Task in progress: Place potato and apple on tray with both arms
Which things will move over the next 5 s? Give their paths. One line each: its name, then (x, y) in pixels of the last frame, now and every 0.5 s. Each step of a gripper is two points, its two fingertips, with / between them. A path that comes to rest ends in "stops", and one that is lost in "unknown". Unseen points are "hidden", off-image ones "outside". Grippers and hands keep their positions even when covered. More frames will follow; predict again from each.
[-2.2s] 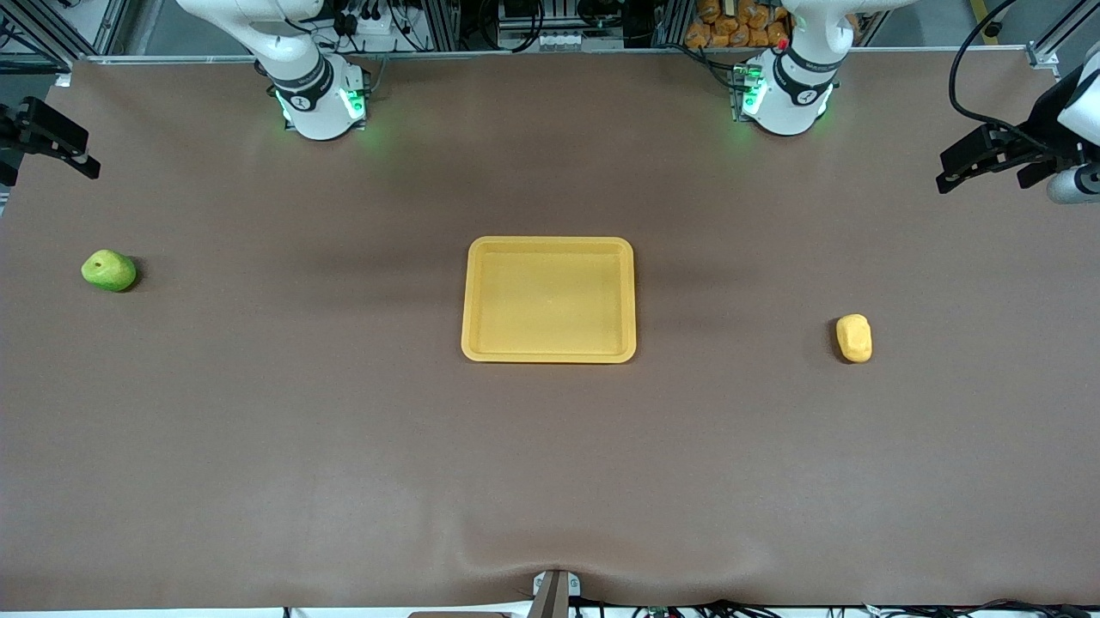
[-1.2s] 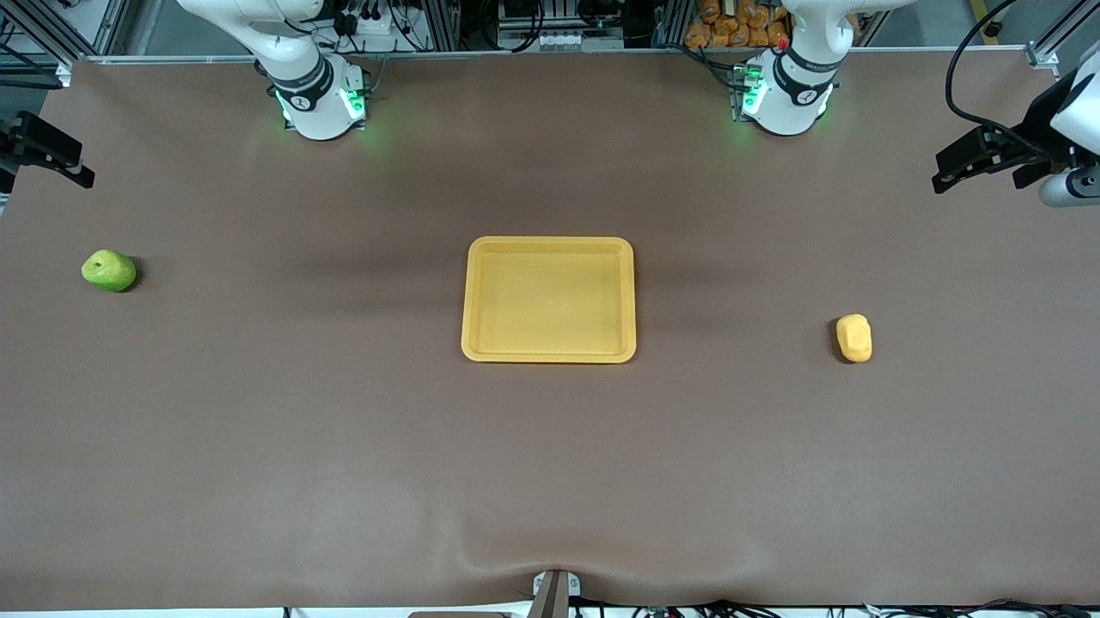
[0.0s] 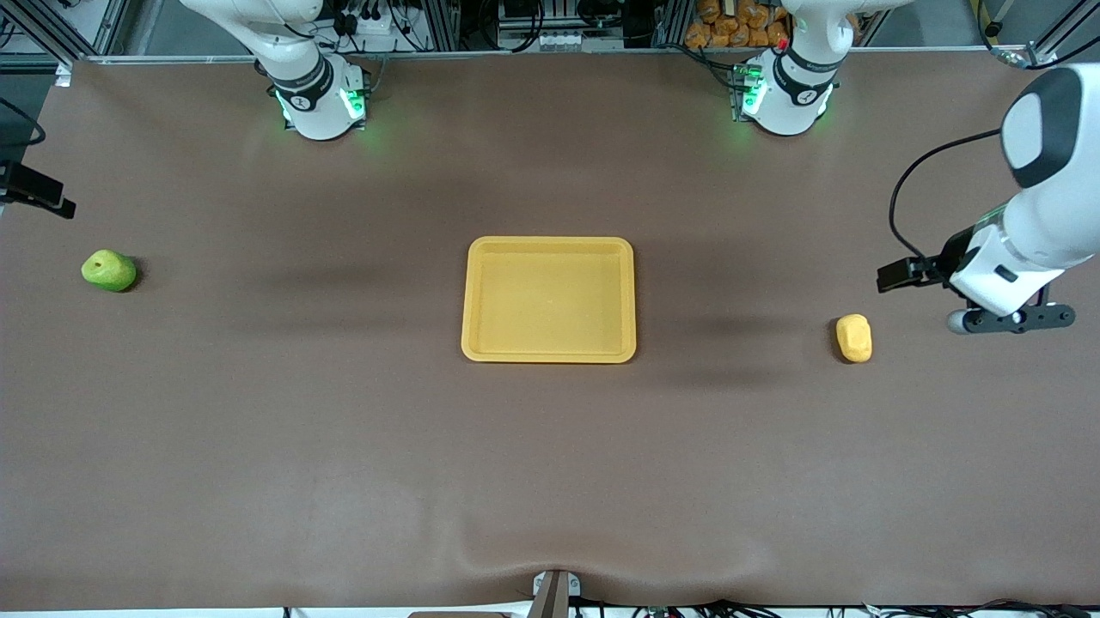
yellow potato: (854, 338) (854, 338) (854, 338) (854, 338) (854, 338) (854, 338) (854, 338) (854, 338) (854, 338) (848, 337) (820, 332)
robot's left gripper: (886, 290)/(947, 284) (872, 314)/(930, 310) (862, 331)/(915, 327) (853, 337)/(904, 333) (853, 342)/(900, 337) (848, 343)/(892, 339) (842, 345)/(883, 341) (842, 344)/(879, 341) (847, 344)/(875, 341) (848, 344)/(871, 342) (820, 339)/(844, 340)
robot's right gripper: (1, 211)/(72, 212) outside/(54, 235) outside/(32, 254) outside/(25, 265) outside/(24, 266) outside/(28, 269) outside/(44, 274) (16, 258)/(58, 273) (37, 269)/(76, 283) (60, 271)/(98, 282) (77, 262)/(113, 273)

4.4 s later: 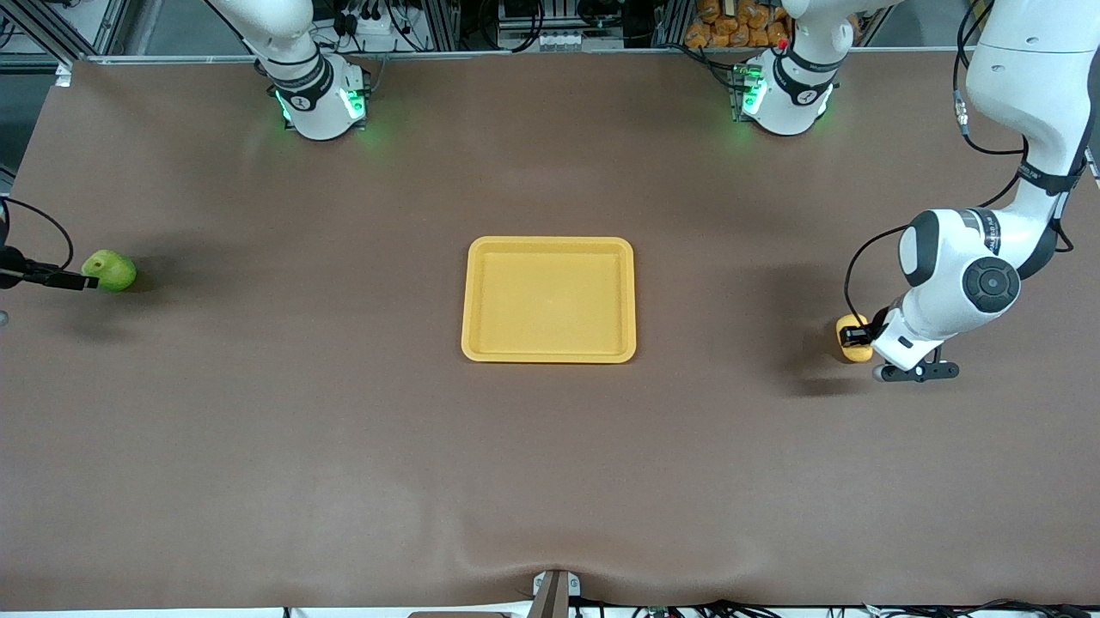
green apple: (108, 270) (108, 270) (108, 270) (95, 271) (77, 273) (61, 274) (54, 272) (48, 270) (65, 266) (89, 260) (124, 256)
yellow potato: (854, 338) (825, 333) (797, 328) hidden hidden hidden hidden hidden (610, 307) (610, 307) hidden
robot's left gripper: (849, 344)/(872, 342) (827, 342)/(851, 342) (794, 335)/(819, 337) (732, 325)/(757, 328) (671, 321)/(696, 323) (614, 315)/(638, 315) (592, 309)/(615, 308) (594, 311)/(617, 309) (599, 313)/(621, 312) (588, 314)/(633, 310) (598, 328)/(646, 321)
robot's right gripper: (55, 271)/(93, 282) (76, 264)/(112, 275) (89, 260)/(123, 270) (94, 260)/(125, 267) (80, 261)/(112, 267) (45, 266)/(80, 270) (21, 267)/(60, 269) (29, 267)/(72, 264) (46, 260)/(91, 253) (71, 252)/(118, 242) (105, 249)/(150, 241)

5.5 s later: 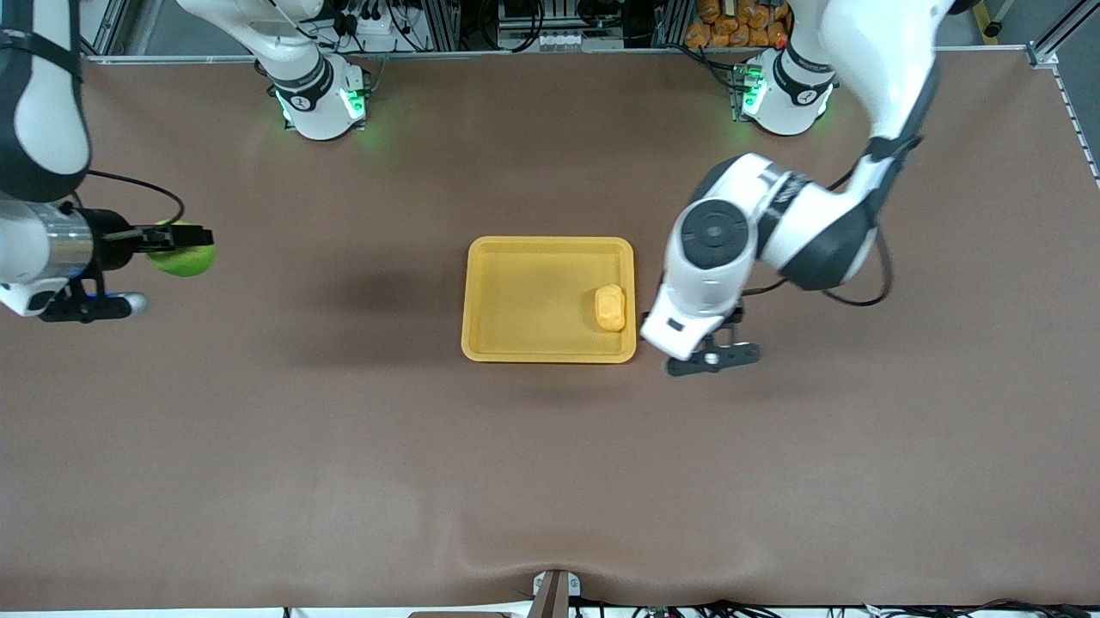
green apple: (181, 251) (234, 260) (293, 261) (362, 262) (415, 269) (447, 279) (479, 289) (495, 293) stops
robot's left gripper: (662, 340)/(716, 329) (765, 327)/(828, 315) (854, 302)/(923, 287) (922, 272)/(997, 261) (933, 256)/(1010, 246) (964, 237)/(1040, 233) (941, 199)/(1017, 197) (937, 184)/(1014, 183) (930, 181)/(1006, 180) stops
robot's right gripper: (162, 241)/(210, 237) (214, 250)/(262, 249) (273, 251)/(321, 253) (342, 252)/(388, 255) (392, 258)/(436, 262) (430, 266)/(472, 271) (462, 278)/(502, 280) (483, 286)/(522, 288) stops

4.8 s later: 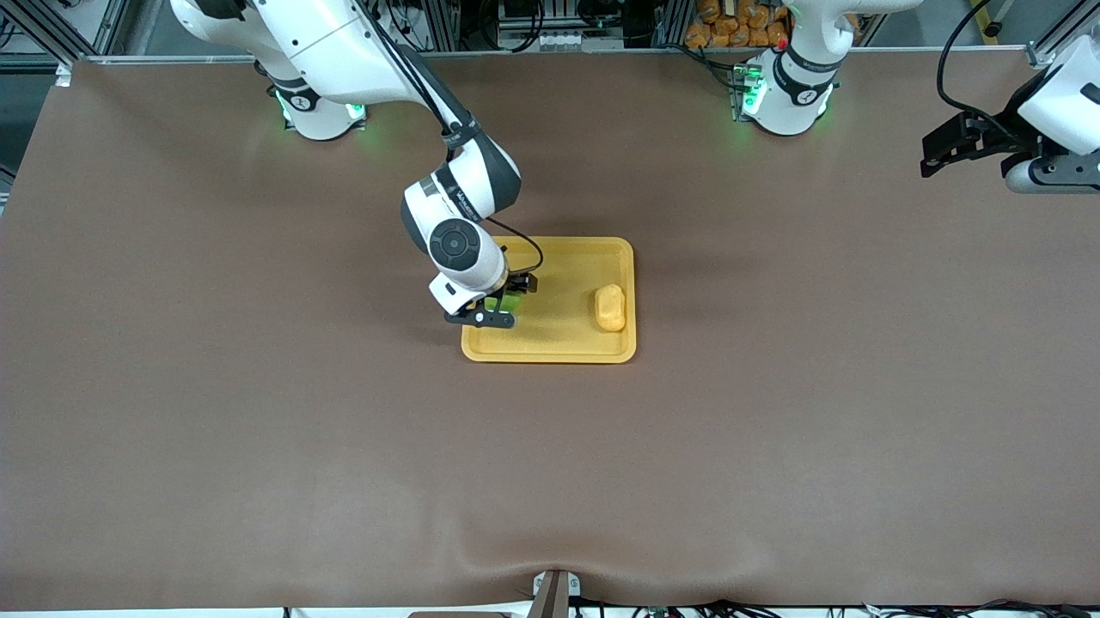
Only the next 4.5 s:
robot's right gripper: (481, 285)/(524, 289) (473, 282)/(518, 287) (456, 280)/(503, 287) (410, 273)/(461, 284) (354, 272)/(408, 287) (269, 263)/(320, 288) (181, 261)/(240, 280) (84, 251)/(149, 264) (64, 222)/(135, 226) (54, 218)/(125, 218)

